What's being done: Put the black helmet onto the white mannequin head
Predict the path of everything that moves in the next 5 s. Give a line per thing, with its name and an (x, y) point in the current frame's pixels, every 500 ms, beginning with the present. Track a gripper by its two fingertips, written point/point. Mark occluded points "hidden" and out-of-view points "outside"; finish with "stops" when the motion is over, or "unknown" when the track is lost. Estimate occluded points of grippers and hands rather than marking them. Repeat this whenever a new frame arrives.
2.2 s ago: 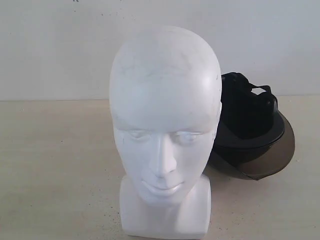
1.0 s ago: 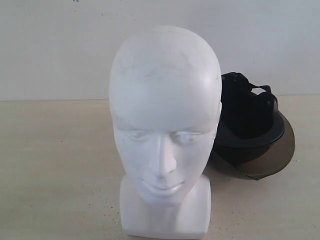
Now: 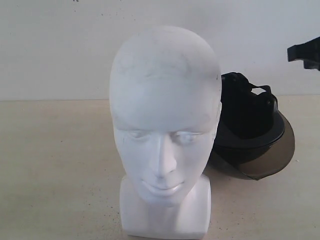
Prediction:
black helmet with tinted visor: (245, 127) (245, 127) (245, 127) (250, 128) (264, 141) (277, 155) (291, 162) (295, 162) (293, 161) (293, 162) (295, 163)
black robot gripper: (288, 50)/(289, 60) (264, 83)/(266, 93) (257, 94)/(260, 102) (255, 93)/(258, 98) outside outside outside (298, 94)/(301, 104) (296, 91)/(300, 101) (285, 113)/(292, 122) (270, 145)/(281, 152)

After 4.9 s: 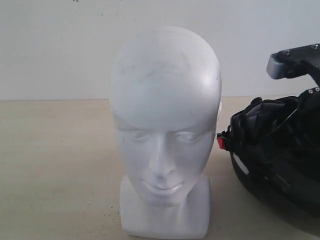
black helmet with tinted visor: (295, 163) (295, 163) (295, 163) (295, 163) (295, 163) (295, 163) (296, 163) (306, 130) (316, 83) hidden hidden
black robot gripper: (273, 145)/(282, 152) (260, 147)/(275, 148) (252, 153)/(269, 146) (250, 167)/(267, 148) (249, 167)/(265, 148) (251, 166)/(262, 150) (253, 164)/(260, 153) (271, 119)/(278, 110) (295, 58)/(302, 49) outside outside

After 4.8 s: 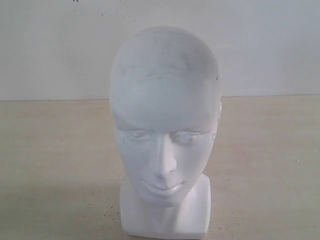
black helmet with tinted visor: hidden (319, 7) (313, 28) (304, 22) (296, 13) (292, 6) (283, 4) (273, 2) hidden hidden (33, 10)

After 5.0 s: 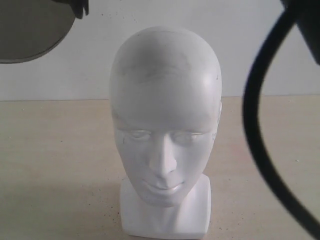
black helmet with tinted visor: (33, 10) (40, 23) (45, 34) (49, 42) (62, 47) (83, 50) (103, 53) (116, 57) (136, 80) stops
black robot gripper: outside outside outside (111, 8)/(118, 5) (134, 17)/(140, 13) (166, 13)/(171, 8) (198, 15)/(203, 10) (215, 17)/(220, 10) outside outside outside

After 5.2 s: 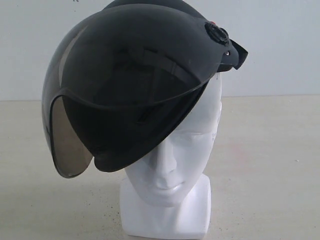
black helmet with tinted visor: (136, 80) (136, 80) (135, 76) (133, 69) (133, 62) stops
black robot gripper: outside (294, 37)/(315, 10) (284, 51)/(304, 18) (267, 74)/(286, 32) (310, 17)/(299, 1) outside outside outside outside outside (306, 31)/(301, 25)

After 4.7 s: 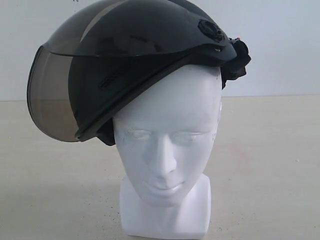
black helmet with tinted visor: (133, 62) (133, 62) (133, 62) (133, 62) (133, 62) (130, 61) (137, 61) (151, 60) (164, 60) (167, 57) (170, 54)
black robot gripper: outside (306, 31)/(301, 25) (293, 52)/(275, 34) (274, 58)/(253, 26) (267, 77)/(244, 43) (247, 84)/(230, 54) (240, 97)/(231, 63) (243, 114)/(242, 72) (245, 131)/(253, 80) (249, 125)/(257, 81) (253, 120)/(260, 83)

